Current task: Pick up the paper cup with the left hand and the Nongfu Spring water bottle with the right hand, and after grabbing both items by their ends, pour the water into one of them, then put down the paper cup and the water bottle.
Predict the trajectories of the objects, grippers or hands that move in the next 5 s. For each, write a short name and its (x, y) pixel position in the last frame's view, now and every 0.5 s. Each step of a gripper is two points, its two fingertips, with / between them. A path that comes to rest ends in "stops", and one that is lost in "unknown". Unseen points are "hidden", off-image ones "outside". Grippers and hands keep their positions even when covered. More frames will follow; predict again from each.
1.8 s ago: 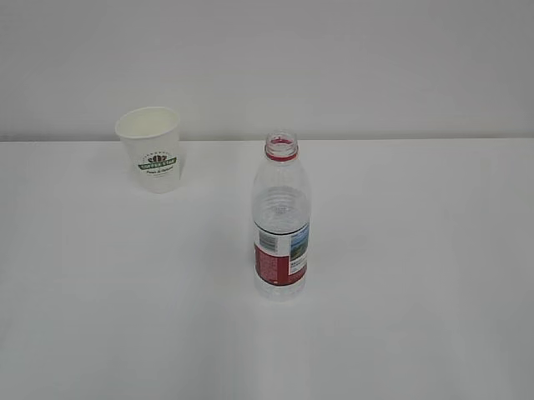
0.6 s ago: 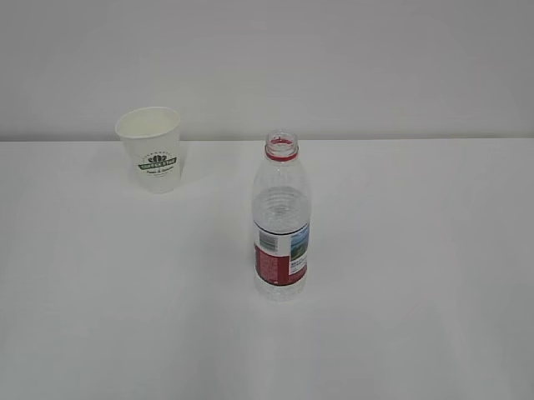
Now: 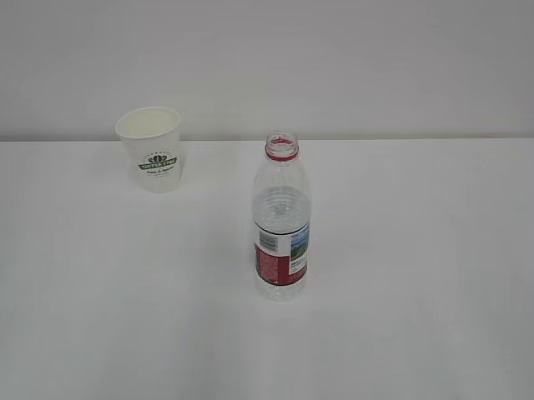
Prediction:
robot's left gripper: outside outside outside outside outside outside outside outside outside outside/(17, 135) outside/(20, 118)
robot's right gripper: outside outside outside outside outside outside outside outside outside outside (532, 160)/outside

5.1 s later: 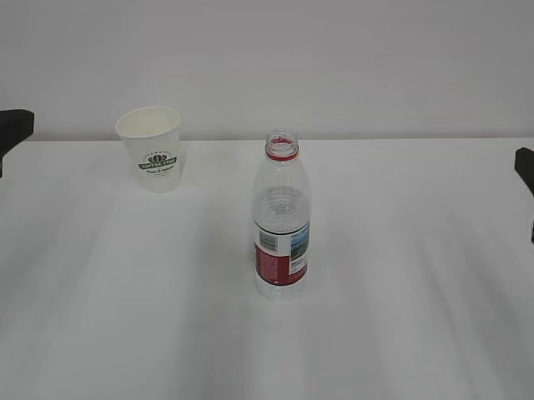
robot's left gripper: outside/(20, 117) outside/(27, 137) outside/(15, 192) outside/(19, 215) (31, 245)/(67, 252) (41, 310)/(74, 318) (43, 283)/(76, 291) (38, 271)/(72, 277) (20, 267)/(55, 270) (30, 236)/(63, 238) (30, 235)/(63, 238)
robot's right gripper: (523, 166)/outside (442, 203)/(485, 180) (420, 227)/(460, 204) (402, 278)/(436, 253) (400, 279)/(434, 253) (400, 280)/(434, 254) (401, 283)/(434, 250) (385, 305)/(413, 265) (368, 309)/(404, 260) (337, 285)/(370, 245) (312, 273)/(340, 233)

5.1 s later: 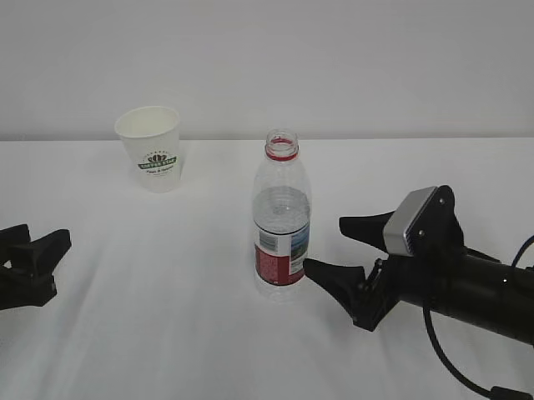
clear water bottle with red label: (281, 217) (281, 217) (281, 217) (279, 218) (271, 227) (270, 228) (283, 218) (314, 191) (353, 167) (371, 170) (375, 169)
robot's left gripper: (30, 235)/(63, 238) (29, 235)/(61, 238) (29, 235)/(61, 238) (29, 235)/(61, 238) (27, 234)/(59, 237) (26, 234)/(58, 237) (26, 234)/(58, 237) (26, 234)/(58, 237) (29, 235)/(61, 238) (53, 217)/(83, 221) (73, 198)/(105, 203)
robot's right gripper: (310, 273)/(339, 234) (298, 271)/(323, 231) (283, 269)/(304, 226) (267, 271)/(287, 228) (240, 281)/(257, 239) (241, 275)/(254, 243) (248, 264)/(262, 237) (283, 238)/(297, 212) (317, 209)/(332, 183) (333, 220)/(351, 196) (333, 216)/(352, 193)

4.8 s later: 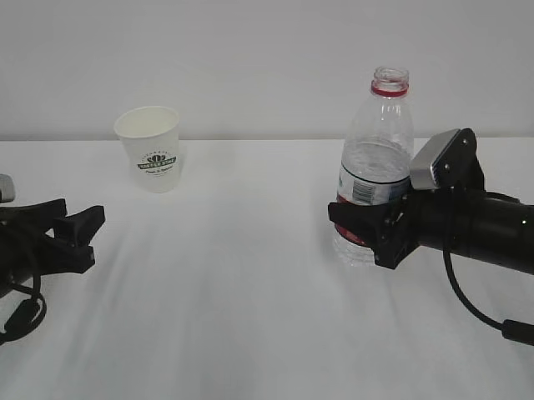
white paper cup with green logo: (150, 149) (150, 149) (150, 149) (150, 149) (150, 149) (150, 149) (150, 149) (150, 149) (153, 148) (161, 148) (164, 148)
robot's left gripper: (66, 208)/(97, 213) (84, 196)/(114, 204) (48, 181)/(71, 190) (63, 186)/(83, 196) (63, 172)/(83, 180) (81, 163)/(111, 181) (109, 170)/(139, 186) (114, 166)/(143, 179) (129, 169)/(158, 182) (142, 166)/(170, 180) (145, 166)/(173, 178)

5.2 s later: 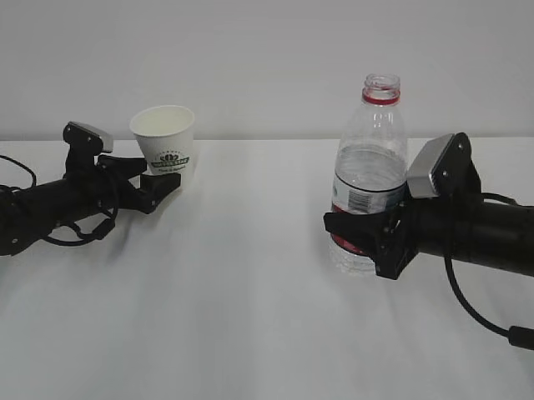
white paper cup with green logo: (164, 148) (167, 148) (170, 149) (173, 149) (176, 151) (177, 151) (164, 144) (162, 147) (150, 154) (142, 165) (145, 171)
robot's left gripper: (144, 165)/(172, 177) (146, 158)/(174, 170) (152, 160)/(180, 173) (166, 160)/(193, 174) (168, 161)/(191, 173) (173, 164)/(195, 177) (161, 152)/(180, 166) (160, 162)/(178, 178) (149, 167)/(168, 184) (147, 176)/(165, 194) (140, 184)/(156, 206)

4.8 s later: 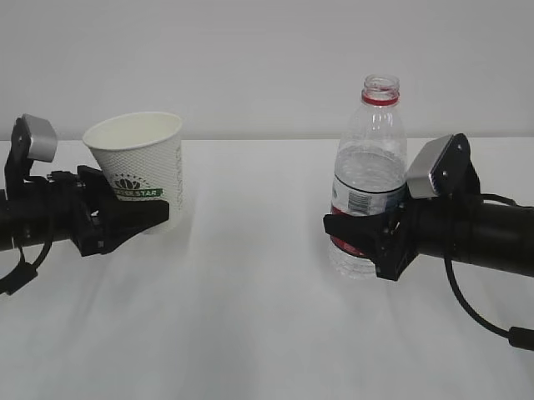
white paper cup with green logo: (138, 172) (157, 171) (196, 189) (234, 214) (246, 219) (254, 219) (255, 214) (258, 205) (260, 203) (263, 204) (265, 206)
clear water bottle with red label: (369, 179) (369, 176) (370, 174) (369, 174) (366, 162) (363, 146) (353, 112) (347, 91) (343, 83) (340, 77) (336, 71)
robot's left gripper: (144, 188)/(161, 207) (141, 172)/(156, 197) (205, 202)/(216, 237) (238, 225)/(246, 270) (249, 235)/(257, 283) (254, 226)/(264, 272) (258, 225)/(269, 271) (259, 213)/(270, 259) (258, 209)/(270, 254) (258, 210)/(270, 255) (261, 212)/(272, 259)
robot's right gripper: (329, 228)/(345, 204) (329, 226)/(345, 203) (327, 222)/(343, 199) (326, 224)/(342, 200) (327, 225)/(342, 198) (324, 201)/(341, 174) (316, 166)/(331, 136) (313, 146)/(326, 113) (317, 116)/(328, 78) (318, 115)/(328, 74) (315, 117)/(322, 74)

